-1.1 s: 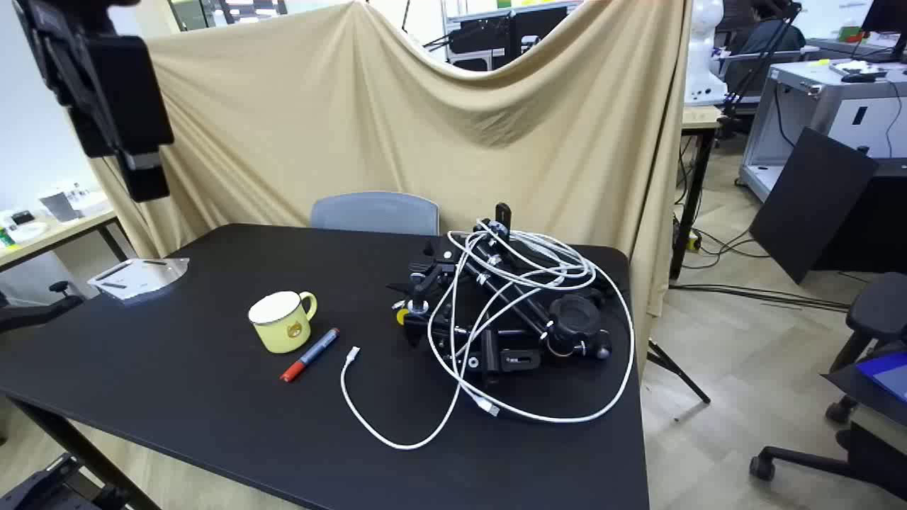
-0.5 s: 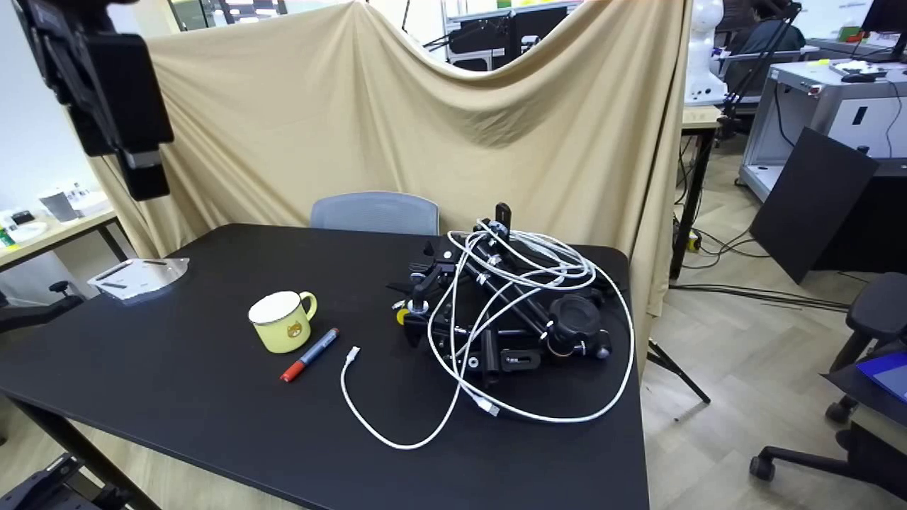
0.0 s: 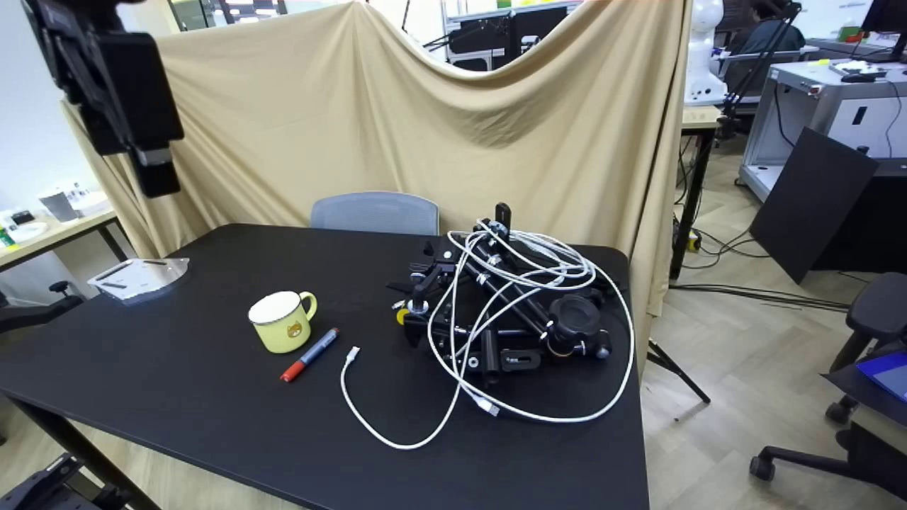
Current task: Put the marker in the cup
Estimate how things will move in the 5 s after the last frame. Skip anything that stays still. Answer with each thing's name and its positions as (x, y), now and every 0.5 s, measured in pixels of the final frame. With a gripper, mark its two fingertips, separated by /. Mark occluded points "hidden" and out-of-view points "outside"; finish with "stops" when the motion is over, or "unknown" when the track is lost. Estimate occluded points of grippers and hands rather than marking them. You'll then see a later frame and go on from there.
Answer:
gripper: (163, 192)/(118, 154) (293, 232)/(248, 207) (303, 283)/(263, 265) (291, 286)/(254, 268) (313, 289)/(275, 276) (300, 330)/(264, 315) (299, 349)/(262, 333) (304, 355)/(266, 341) (315, 369)/(276, 358) (315, 380)/(276, 369) (310, 380)/(286, 374)

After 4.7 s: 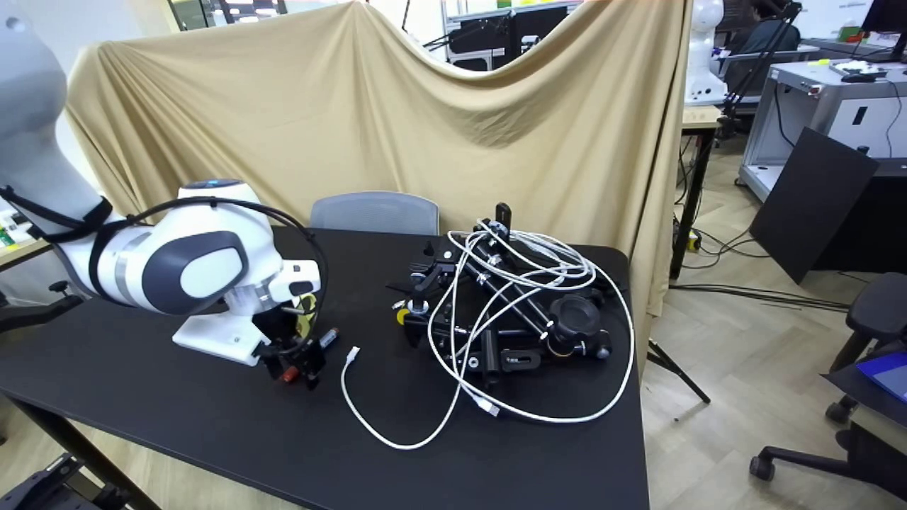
marker with red cap: (310, 354) (310, 353) (315, 351) (308, 329) (274, 312) (237, 295) (235, 299) (252, 307) (263, 310) (269, 309) (271, 317)
gripper: (314, 384)/(281, 375) (305, 377)/(291, 373) (304, 374)/(295, 372) (299, 350)/(290, 349) (259, 314)/(249, 314) (210, 301)/(198, 300) (222, 309)/(210, 307) (241, 316)/(230, 314) (251, 317)/(241, 315) (258, 314)/(248, 312) (272, 311)/(247, 306)

